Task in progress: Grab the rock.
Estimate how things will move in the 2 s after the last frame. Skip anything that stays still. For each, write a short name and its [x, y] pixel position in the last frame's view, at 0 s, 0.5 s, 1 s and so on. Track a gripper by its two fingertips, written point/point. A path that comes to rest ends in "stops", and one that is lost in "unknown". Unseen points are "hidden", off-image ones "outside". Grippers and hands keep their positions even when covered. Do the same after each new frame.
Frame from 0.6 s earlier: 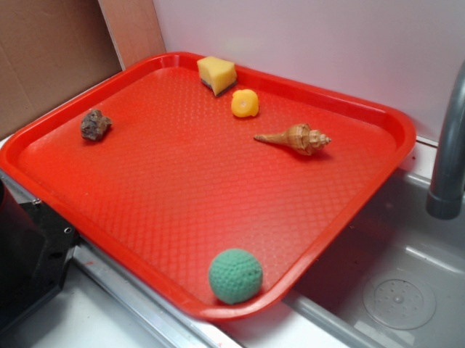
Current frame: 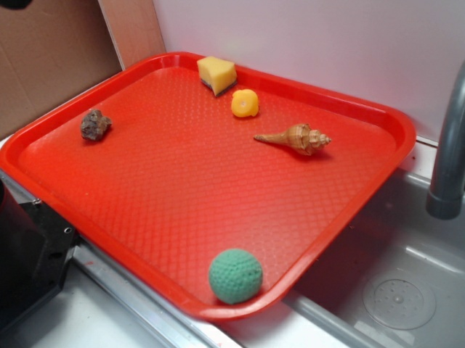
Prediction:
robot's right gripper: outside [8, 50]/[59, 50] [34, 78]/[87, 77] [60, 114]/[110, 112] [78, 130]/[112, 127]

